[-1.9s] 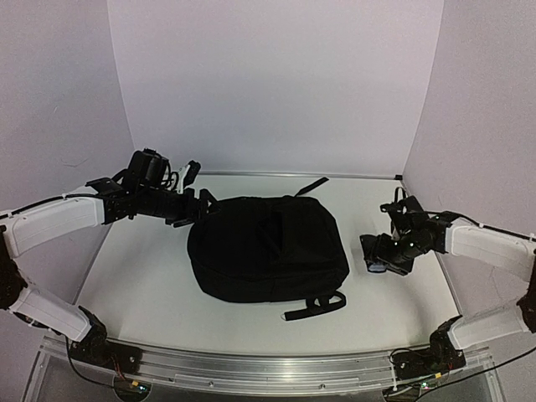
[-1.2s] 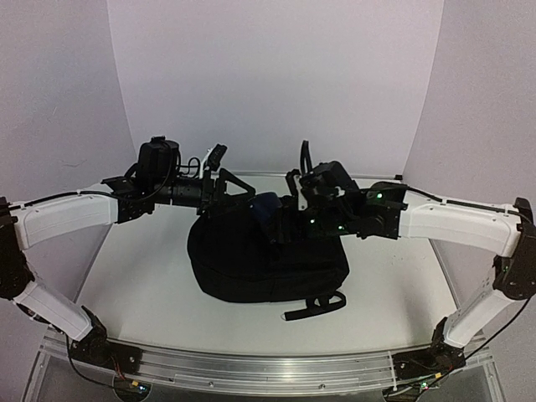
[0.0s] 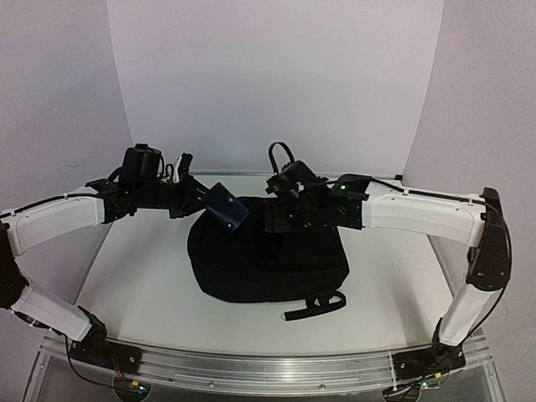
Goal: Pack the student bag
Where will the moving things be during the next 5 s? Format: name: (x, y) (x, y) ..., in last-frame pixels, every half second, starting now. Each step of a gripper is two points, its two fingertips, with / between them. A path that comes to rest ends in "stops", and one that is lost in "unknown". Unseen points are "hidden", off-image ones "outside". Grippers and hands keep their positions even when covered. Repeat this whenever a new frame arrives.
dark blue wallet: (225, 207) (243, 214) (259, 221) (267, 229) (270, 230) (271, 230) (277, 231) (283, 233) stops
black backpack: (268, 250) (268, 250) (268, 250) (268, 250) (268, 250) (268, 250) (272, 250) (278, 249) stops
robot's left gripper: (215, 201)/(218, 199) (218, 208)/(221, 206) (249, 212)/(251, 210) (263, 226)/(265, 224) (270, 241)/(281, 235) (255, 236)/(269, 233) (268, 240)/(270, 239) (278, 241)/(280, 240) (281, 226)/(283, 226) (271, 216)/(285, 214) (250, 211)/(268, 207)
robot's right gripper: (269, 216)/(300, 214) (283, 220)/(295, 219) (289, 219)/(290, 219) (289, 216)/(289, 216) (289, 215)/(289, 215) (289, 214)/(289, 215) (290, 215)/(291, 215) (294, 217)/(294, 217) (297, 219)/(298, 219) (289, 218)/(295, 219) (289, 200)/(304, 204)

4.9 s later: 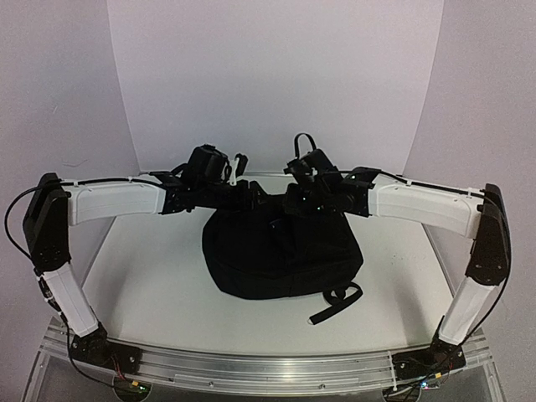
robot's left gripper: (252, 206)/(270, 202) (258, 226)/(277, 222) (266, 219)/(279, 217) (271, 216)/(271, 216) (270, 211)/(270, 211) (258, 225)/(268, 222) (236, 207)/(256, 202) (213, 208)/(235, 208) (218, 217)/(229, 216) (222, 217)/(226, 217) (222, 217)/(223, 217)
robot's right gripper: (287, 203)/(301, 206) (286, 205)/(304, 208) (289, 221)/(306, 222) (301, 221)/(303, 221) (297, 223)/(298, 223) (296, 197)/(313, 202) (280, 195)/(295, 200) (275, 205)/(289, 208) (272, 202)/(282, 205) (271, 199)/(272, 199) (279, 207)/(279, 207)

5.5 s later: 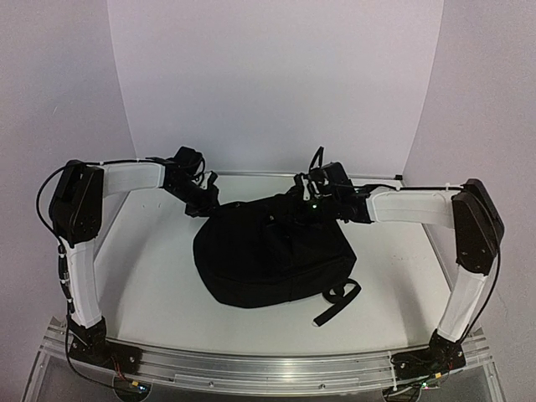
black backpack: (273, 250) (267, 248) (260, 245) (260, 245) (260, 245) (260, 245) (260, 245) (260, 245) (255, 246) stops
robot's left gripper: (221, 215)/(221, 214) (215, 211)/(215, 211) (213, 209)/(214, 208) (214, 209)/(214, 209) (214, 209)/(214, 209) (214, 209)/(214, 209) (212, 209)/(213, 208) (212, 208)/(213, 208) (208, 206)/(208, 206) (205, 205)/(209, 203) (167, 190)/(188, 179)
robot's right gripper: (280, 220)/(280, 220) (290, 238)/(290, 238) (275, 210)/(284, 213) (261, 224)/(269, 225) (255, 221)/(265, 222) (262, 223)/(268, 223) (267, 227)/(268, 227) (271, 249)/(271, 249) (273, 266)/(274, 266) (269, 275)/(277, 275) (278, 223)/(311, 223)

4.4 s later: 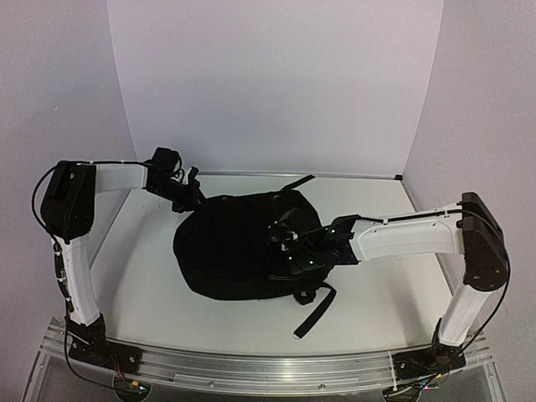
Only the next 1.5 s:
robot's left gripper: (208, 206)/(208, 205) (178, 193)/(199, 183) (111, 203)/(131, 187) (80, 207)/(103, 191)
robot's right gripper: (271, 272)/(272, 272) (259, 241)/(294, 239) (343, 211)/(372, 218) (395, 183)/(421, 196)

